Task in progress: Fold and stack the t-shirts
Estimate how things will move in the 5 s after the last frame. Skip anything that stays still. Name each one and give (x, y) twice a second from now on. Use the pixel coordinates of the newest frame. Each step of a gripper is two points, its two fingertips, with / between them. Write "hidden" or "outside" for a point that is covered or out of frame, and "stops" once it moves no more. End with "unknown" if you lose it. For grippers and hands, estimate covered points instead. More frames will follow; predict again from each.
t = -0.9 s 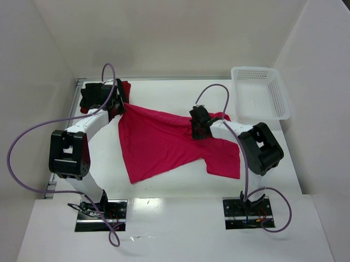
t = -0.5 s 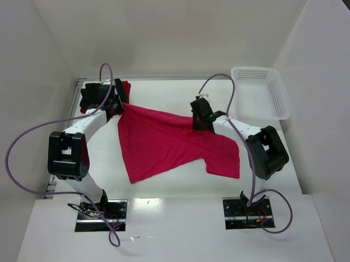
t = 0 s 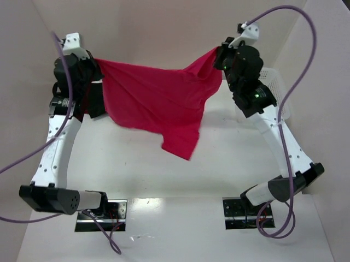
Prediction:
crimson t-shirt: (163, 99) (160, 86) (157, 97) (154, 97) (157, 88) (160, 87) (160, 142) (158, 142) (156, 129) (157, 108) (159, 97)
robot's left gripper: (99, 61)/(99, 61) (70, 63)/(70, 63) (67, 67)/(67, 67) (74, 62)/(74, 62) (69, 46)/(69, 46) (21, 96)/(21, 96) (78, 94)/(78, 94) (99, 113)/(99, 113) (101, 94)/(101, 94) (86, 76)/(86, 76) (53, 91)/(53, 91)
robot's right gripper: (218, 47)/(218, 47) (241, 23)/(241, 23) (247, 28)/(247, 28) (229, 32)/(229, 32) (240, 16)/(240, 16) (302, 40)/(302, 40) (240, 59)/(240, 59) (216, 85)/(216, 85) (210, 70)/(210, 70) (225, 54)/(225, 54) (275, 53)/(275, 53)

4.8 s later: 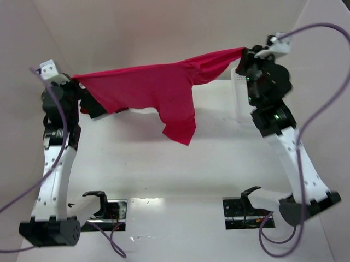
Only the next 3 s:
crimson t-shirt: (159, 89) (159, 110) (162, 100) (164, 90) (163, 105) (161, 131) (160, 146)
robot's left gripper: (74, 77)/(74, 77) (44, 90)/(44, 90) (74, 87)/(74, 87) (73, 83)/(73, 83) (44, 96)/(44, 96) (96, 108)/(96, 108) (103, 115)/(103, 115)
robot's right gripper: (245, 47)/(245, 47) (276, 48)/(276, 48) (244, 54)/(244, 54) (253, 46)/(253, 46) (307, 44)/(307, 44) (226, 77)/(226, 77) (216, 90)/(216, 90)

